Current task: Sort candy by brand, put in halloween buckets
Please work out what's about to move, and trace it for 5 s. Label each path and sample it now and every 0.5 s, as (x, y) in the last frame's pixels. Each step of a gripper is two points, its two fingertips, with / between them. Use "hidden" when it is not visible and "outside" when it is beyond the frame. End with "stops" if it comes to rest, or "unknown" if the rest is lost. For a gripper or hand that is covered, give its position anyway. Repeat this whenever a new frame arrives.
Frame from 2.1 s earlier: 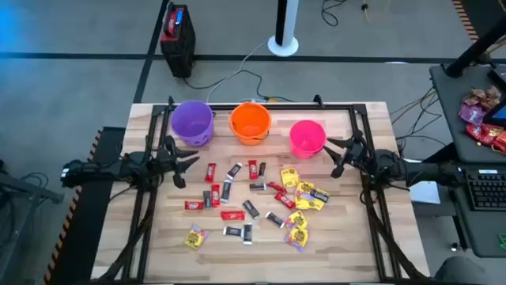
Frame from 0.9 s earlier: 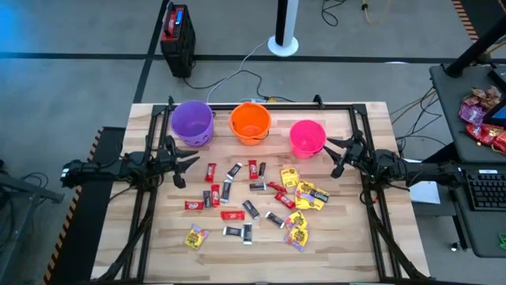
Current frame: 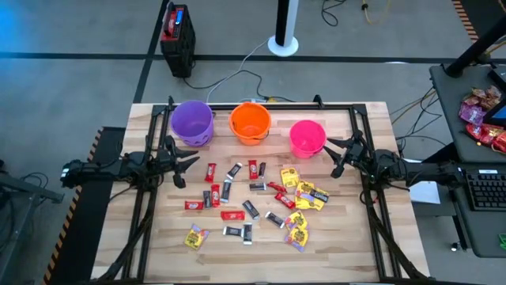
robot's left gripper: (199, 154)/(200, 157) (199, 154)/(200, 157) (194, 146)/(194, 149) (196, 148)/(196, 151) (222, 165)/(222, 169) (211, 194)/(212, 198) (208, 196)/(212, 199) (202, 194)/(210, 199) (206, 197)/(209, 200) (212, 186)/(212, 186) (202, 115)/(202, 115)
robot's right gripper: (320, 149)/(323, 142) (320, 149)/(323, 142) (320, 152)/(321, 147) (316, 154)/(318, 149) (311, 155)/(313, 150) (316, 161)/(319, 157) (312, 161)/(315, 157) (312, 161)/(315, 157) (312, 161)/(315, 157) (310, 155)/(314, 150) (303, 127)/(307, 121)

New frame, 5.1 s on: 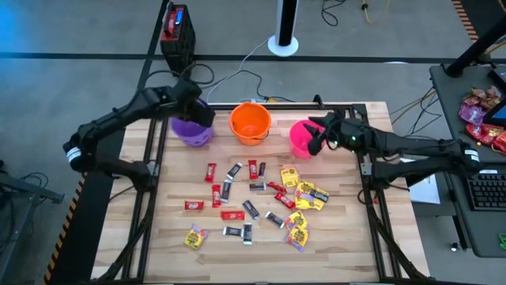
yellow candy packet: (289, 177) (289, 177) (289, 177) (289, 177) (289, 177) (289, 177) (289, 177) hidden (307, 132) (305, 138) (302, 146)
robot's left gripper: (201, 115)/(201, 115) (193, 116)/(193, 116) (187, 115)/(192, 119) (209, 120)/(210, 127) (205, 98)/(207, 107) (208, 103)/(209, 111) (211, 104)/(213, 112) (211, 104)/(213, 112) (211, 109)/(212, 116) (212, 120)/(214, 125) (210, 137)/(214, 141)
robot's right gripper: (302, 123)/(307, 118) (296, 127)/(300, 123) (298, 115)/(303, 112) (314, 176)/(319, 174) (289, 177)/(295, 174) (283, 180)/(291, 175) (287, 180)/(288, 180) (283, 174)/(283, 174) (304, 126)/(304, 126) (304, 134)/(306, 133) (303, 132)/(310, 128)

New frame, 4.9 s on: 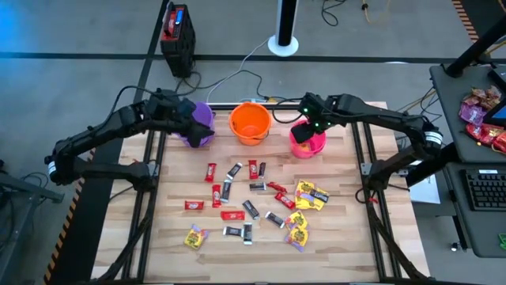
red KitKat bar: (210, 172) (210, 172) (210, 172) hidden hidden hidden (213, 91) (222, 88) (232, 99) (241, 112) (248, 123)
robot's left gripper: (211, 130)/(214, 134) (216, 165)/(220, 169) (205, 170)/(212, 172) (209, 172)/(216, 174) (208, 173)/(215, 175) (216, 172)/(216, 173) (208, 100)/(209, 100) (220, 93)/(221, 93) (239, 102)/(239, 103) (248, 115)/(247, 116) (248, 115)/(249, 120)
robot's right gripper: (303, 133)/(309, 130) (300, 130)/(307, 124) (298, 129)/(304, 123) (298, 130)/(305, 124) (298, 130)/(305, 124) (297, 130)/(303, 124) (277, 94)/(281, 90) (272, 75)/(277, 71) (273, 76)/(279, 73) (284, 83)/(290, 79) (292, 97)/(297, 94)

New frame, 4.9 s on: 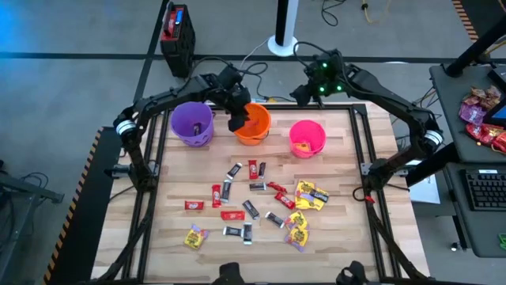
yellow candy packet: (305, 190) (305, 190) (305, 190) hidden hidden (300, 182) hidden (307, 140) stops
robot's left gripper: (248, 116)/(249, 120) (253, 120)/(255, 125) (260, 130)/(262, 139) (253, 111)/(256, 122) (231, 111)/(235, 122) (206, 116)/(209, 126) (220, 137)/(222, 146) (226, 157)/(228, 164) (218, 157)/(220, 164) (228, 136)/(229, 145) (231, 138)/(231, 147)
robot's right gripper: (290, 95)/(296, 92) (299, 131)/(304, 127) (311, 180)/(315, 173) (304, 187)/(307, 180) (300, 190)/(302, 184) (300, 185)/(300, 185) (301, 132)/(301, 132) (307, 131)/(309, 129) (300, 138)/(306, 133) (278, 183)/(280, 175) (273, 190)/(277, 182)

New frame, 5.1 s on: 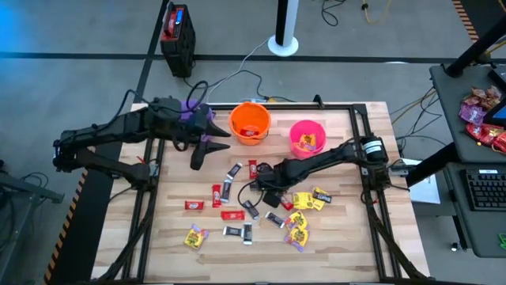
red KitKat bar: hidden hidden (258, 130) (247, 98) (253, 102) (258, 108) (257, 109) (255, 119) (250, 128) stops
robot's left gripper: (230, 136)/(229, 146) (224, 133)/(224, 142) (206, 136)/(209, 144) (196, 126)/(202, 130) (195, 123)/(201, 126) (196, 128)/(203, 131) (196, 129)/(203, 132) (199, 143)/(204, 148) (200, 164)/(205, 169) (211, 184)/(217, 185) (209, 189)/(216, 190)
robot's right gripper: (274, 189)/(278, 182) (274, 182)/(274, 181) (251, 112)/(251, 112) (242, 94)/(242, 93) (250, 99)/(250, 98) (255, 106)/(255, 106) (252, 111)/(253, 108) (253, 115)/(254, 111) (253, 120)/(256, 116) (267, 128)/(270, 121) (272, 132)/(274, 125)

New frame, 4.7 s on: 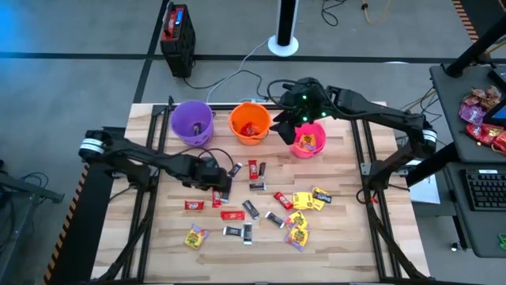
red KitKat bar: (194, 205) (194, 205) (194, 205) (194, 205) (194, 205) hidden hidden hidden hidden (204, 206) (215, 191)
robot's left gripper: (213, 186)/(220, 187) (209, 190)/(218, 192) (212, 190)/(221, 192) (213, 190)/(218, 191) (216, 188)/(219, 189) (204, 197)/(206, 198) (195, 198)/(195, 208) (192, 203)/(193, 211) (193, 204)/(194, 210) (201, 208)/(202, 210) (214, 193)/(214, 195)
robot's right gripper: (270, 129)/(273, 122) (272, 133)/(275, 126) (271, 132)/(273, 125) (270, 132)/(273, 125) (270, 132)/(273, 125) (273, 135)/(275, 128) (273, 135)/(275, 127) (273, 135)/(275, 127) (272, 134)/(274, 127) (271, 134)/(274, 127) (261, 154)/(262, 148)

